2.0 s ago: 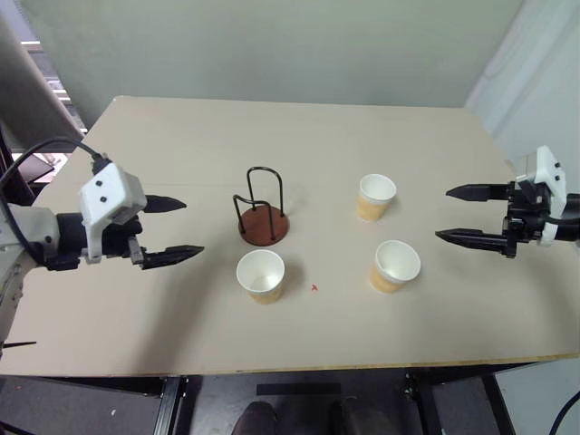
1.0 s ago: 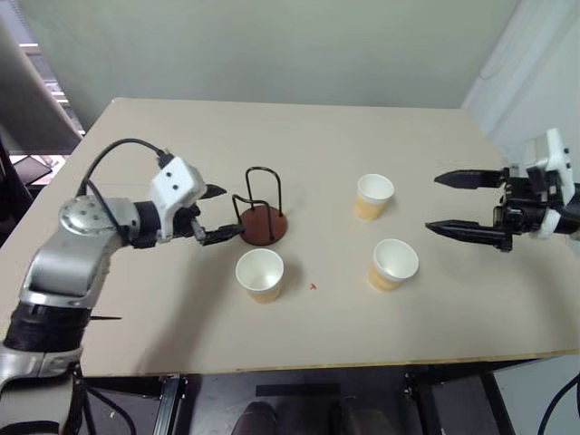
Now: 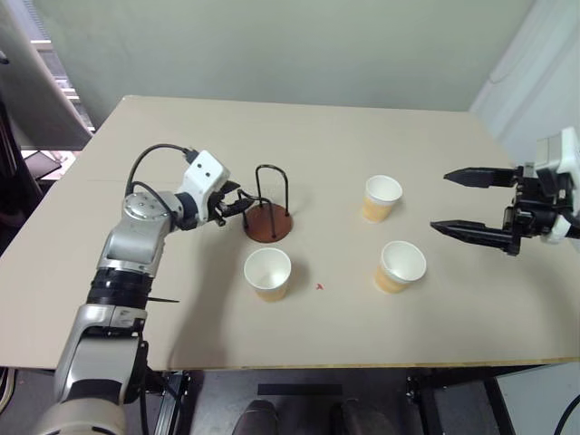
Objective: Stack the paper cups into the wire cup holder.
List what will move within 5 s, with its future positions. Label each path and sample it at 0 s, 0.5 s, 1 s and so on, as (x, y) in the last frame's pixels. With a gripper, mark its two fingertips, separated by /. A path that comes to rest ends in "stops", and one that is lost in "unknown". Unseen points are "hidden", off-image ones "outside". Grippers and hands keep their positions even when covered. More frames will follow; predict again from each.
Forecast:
wire cup holder with wooden base: (266, 209) (310, 224) (348, 262) (338, 282) (331, 294) (330, 294) (330, 294) (330, 294) (328, 294) (323, 295) (322, 295)
left gripper: (241, 186)/(255, 200) (292, 198)/(298, 207) (338, 230)/(339, 236) (332, 250)/(332, 255) (327, 261)/(326, 270) (328, 252)/(326, 275) (317, 242)/(315, 274) (289, 223)/(289, 256) (251, 216)/(254, 254) (227, 237)/(231, 277) (221, 237)/(227, 277)
right gripper: (443, 177)/(430, 224) (444, 176)/(430, 223) (444, 179)/(430, 224) (440, 205)/(435, 258) (437, 218)/(437, 274) (436, 215)/(434, 270) (434, 215)/(432, 269) (433, 218)/(431, 271) (423, 232)/(422, 283) (403, 254)/(408, 299) (396, 264)/(399, 293)

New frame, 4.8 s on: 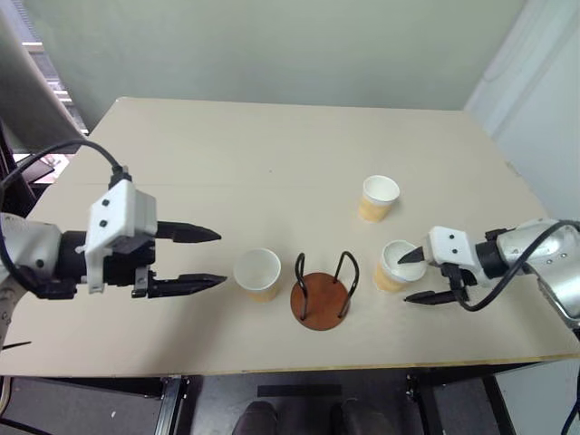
white and tan paper cup: (399, 266) (394, 266) (357, 234) (342, 243) (331, 265) (327, 279) stops
white and tan paper cup: (378, 198) (378, 198) (378, 198) (378, 198) (376, 197) (380, 198) (379, 197) (376, 189) (350, 212) (338, 242) (341, 250)
right gripper: (397, 262)/(403, 300) (394, 266)/(392, 283) (367, 240)/(362, 255) (350, 250)/(347, 264) (341, 206)/(343, 242) (371, 160)/(363, 200) (372, 188)/(370, 222) (377, 187)/(370, 205) (362, 212)/(354, 229) (351, 245)/(346, 263) (349, 255)/(347, 271)

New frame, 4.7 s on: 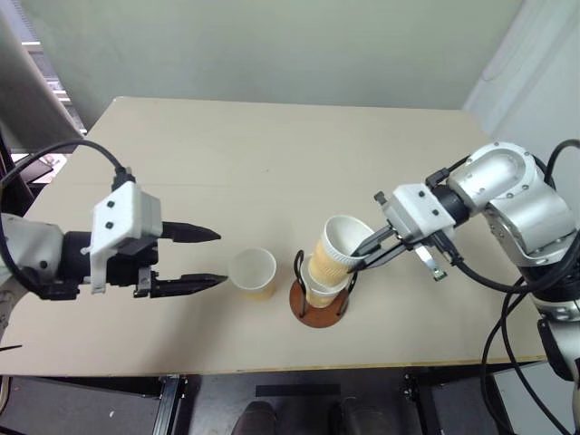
white and tan paper cup: (324, 278) (327, 278) (329, 277) (330, 276) (330, 276) (330, 276) (330, 276) (330, 276) (331, 277) (333, 277) (337, 277)
white and tan paper cup: (341, 250) (341, 250) (341, 251) (338, 256) (331, 271) (332, 270) (331, 270) (330, 270) (331, 270) (333, 271) (338, 271)
white and tan paper cup: (253, 274) (253, 274) (253, 274) (253, 274) (253, 274) (253, 274) (253, 274) (245, 272) (257, 254) (287, 222) (320, 200)
left gripper: (221, 237)/(228, 277) (217, 228)/(224, 271) (212, 219)/(220, 265) (209, 216)/(217, 262) (210, 227)/(220, 267) (230, 249)/(237, 287) (248, 263)/(252, 298) (251, 268)/(257, 293) (255, 257)/(270, 273) (276, 224)/(295, 246) (302, 200)/(324, 228)
right gripper: (350, 255)/(347, 271) (349, 256)/(347, 271) (348, 257)/(347, 272) (345, 259)/(348, 276) (331, 252)/(356, 284) (386, 179)/(401, 216) (447, 160)/(451, 197) (455, 164)/(457, 205) (455, 173)/(455, 215) (460, 185)/(461, 229) (469, 188)/(469, 250)

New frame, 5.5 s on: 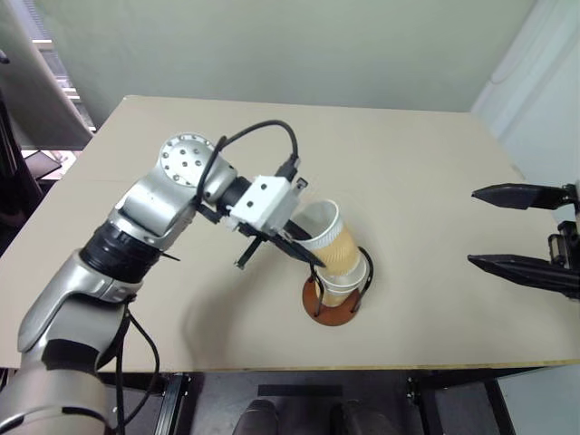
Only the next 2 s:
white and tan paper cup: (326, 238) (333, 243) (336, 255) (339, 266) (339, 266)
left gripper: (314, 240)/(326, 266) (323, 245)/(331, 269) (313, 223)/(306, 262) (283, 208)/(270, 258) (200, 230)/(207, 273)

